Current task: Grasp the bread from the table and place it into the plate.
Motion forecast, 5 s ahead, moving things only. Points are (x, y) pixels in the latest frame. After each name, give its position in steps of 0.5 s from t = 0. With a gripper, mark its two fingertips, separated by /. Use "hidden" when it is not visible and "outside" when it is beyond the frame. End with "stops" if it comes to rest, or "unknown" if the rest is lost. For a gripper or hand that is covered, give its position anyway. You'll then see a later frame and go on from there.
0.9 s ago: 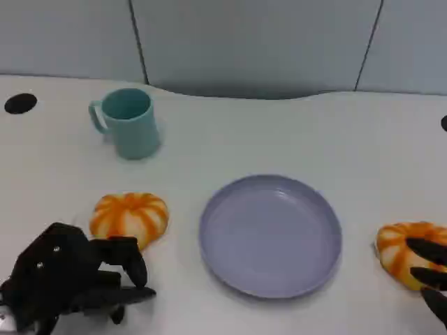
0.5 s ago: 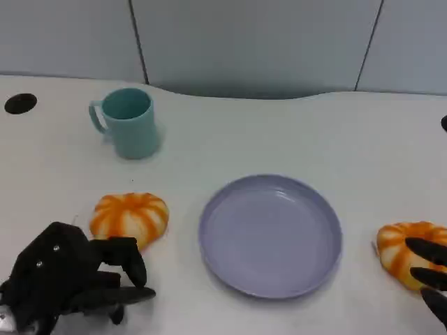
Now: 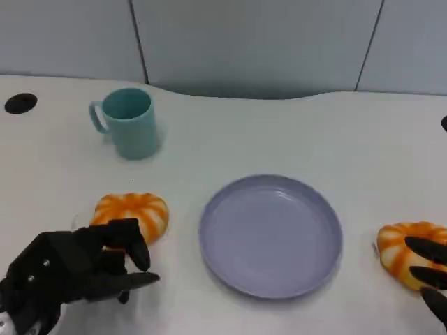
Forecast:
orange striped ring bread: (129, 222) (129, 222) (129, 222) (129, 222) (129, 222) (130, 221) (136, 214) (142, 208) (146, 175) (186, 180) (234, 197)
left gripper: (159, 278)/(145, 270) (143, 268)/(147, 236) (126, 259)/(150, 203) (124, 260)/(148, 201) (125, 265)/(146, 207) (128, 265)/(144, 210) (135, 250)/(146, 200) (142, 235)/(148, 191) (148, 209)/(149, 161) (178, 209)/(191, 168) (216, 215)/(243, 186)
right gripper: (421, 288)/(405, 239) (414, 288)/(399, 239) (407, 287)/(393, 238) (410, 288)/(396, 238) (415, 289)/(401, 237) (420, 289)/(405, 236) (419, 289)/(405, 235) (419, 288)/(404, 234) (414, 286)/(401, 231) (411, 285)/(398, 230) (408, 284)/(396, 230)

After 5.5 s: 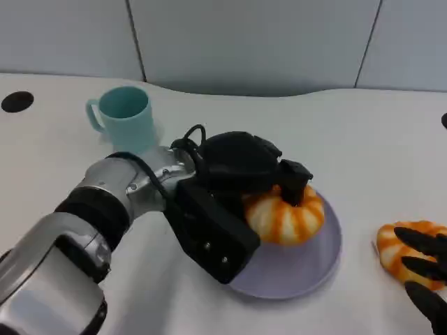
orange striped ring bread: (283, 214) (287, 205) (287, 190) (274, 170) (285, 191) (286, 205) (284, 211) stops
left gripper: (253, 222)/(295, 204) (242, 224)/(300, 201) (228, 220)/(300, 190) (207, 207)/(279, 167) (203, 211)/(264, 178) (199, 206)/(254, 168) (176, 200)/(211, 161) (152, 232)/(143, 216) (136, 280)/(122, 270) (141, 292)/(130, 282) (145, 296)/(136, 286)
right gripper: (406, 283)/(395, 230) (405, 284)/(393, 230) (404, 285)/(393, 231) (406, 285)/(394, 231) (406, 286)/(394, 232) (406, 287)/(394, 233) (407, 288)/(395, 234) (407, 287)/(395, 234) (407, 288)/(395, 235) (410, 289)/(398, 237) (416, 291)/(401, 240)

